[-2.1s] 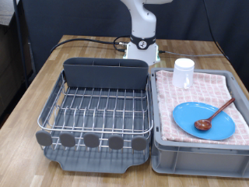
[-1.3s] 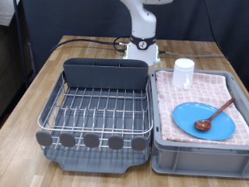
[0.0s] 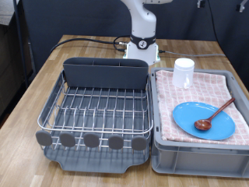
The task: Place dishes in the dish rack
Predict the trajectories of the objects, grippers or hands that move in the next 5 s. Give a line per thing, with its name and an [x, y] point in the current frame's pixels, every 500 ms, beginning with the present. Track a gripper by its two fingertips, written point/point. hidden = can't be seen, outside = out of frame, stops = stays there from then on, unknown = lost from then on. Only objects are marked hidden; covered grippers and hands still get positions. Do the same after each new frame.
gripper: [202, 8]/[233, 12] [199, 29]/[229, 37] [200, 37]/[230, 46] [209, 51]/[237, 60] [212, 68]/[241, 77] [211, 83]/[239, 91] [210, 93]/[237, 102] [208, 101]/[235, 110] [205, 106]/[231, 116] [203, 108]/[228, 118] [209, 112]/[219, 116]

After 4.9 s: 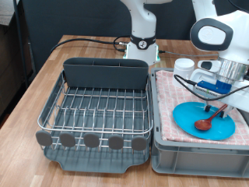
brown wooden spoon: [213, 116] [212, 116] [216, 106] [209, 87] [203, 68] [183, 61] [170, 47] [162, 43] [148, 40] [135, 37] [134, 37]
gripper: [206, 111]/[221, 117] [212, 114]/[215, 115] [215, 106]/[218, 107] [214, 83]/[216, 84] [205, 67]/[208, 68] [190, 59]/[192, 61] [172, 47]/[173, 49] [163, 44]/[164, 45] [147, 40]/[147, 41] [136, 38]/[135, 39] [134, 38]/[134, 39]

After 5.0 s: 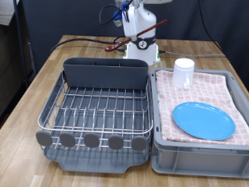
brown wooden spoon: [134, 37] [131, 44] [127, 51] [123, 59] [119, 64] [115, 68] stops
gripper: [134, 38]/[134, 39] [133, 44]/[133, 45] [129, 52]/[129, 53] [124, 59]/[124, 60] [122, 59]/[121, 64] [121, 48]/[119, 59] [130, 31]/[131, 41] [149, 21]/[156, 30] [172, 22]/[188, 31] [189, 29]/[209, 38] [193, 36]/[214, 44]

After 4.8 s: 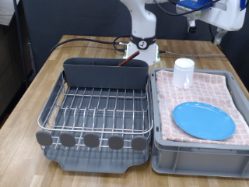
blue plate: [204, 121] [204, 121] [204, 121] [204, 121] [204, 121] [204, 121] [204, 121] [205, 121] [208, 122] [215, 123] [217, 122]
gripper: [192, 34]/[212, 43] [189, 51]/[212, 55] [180, 68]/[203, 69] [178, 81]/[201, 81] [178, 90]/[200, 91] [177, 98]/[199, 100] [178, 103]/[200, 105] [180, 106]/[203, 108] [183, 108]/[205, 109] [190, 109]/[201, 109] [194, 109]/[196, 109]

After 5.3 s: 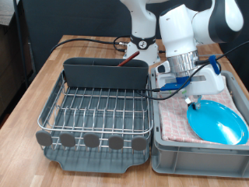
blue plate: [217, 122] [213, 118] [206, 111] [197, 94] [185, 76] [174, 70] [153, 64] [126, 54] [103, 47] [89, 48] [78, 52]
gripper: [194, 109]/[196, 109] [192, 102]/[193, 102] [185, 90]/[186, 90] [180, 73]/[181, 73] [168, 53]/[168, 53] [163, 47]/[163, 48] [134, 40]/[135, 40] [98, 28]/[99, 29] [89, 24]/[90, 25] [75, 25]/[76, 25] [65, 29]/[66, 30]

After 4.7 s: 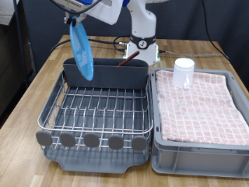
blue plate: [82, 49] [75, 55] [70, 62] [64, 71] [62, 86] [64, 95] [66, 99] [65, 99] [63, 99] stops
gripper: [69, 26]/[70, 26] [64, 31]/[65, 32] [61, 39]/[62, 40] [55, 50]/[56, 50] [54, 67]/[55, 68] [56, 77]/[57, 78] [59, 79]/[60, 80] [55, 78]/[65, 83] [51, 76]/[76, 83] [54, 54]/[85, 59] [62, 27]/[95, 32]

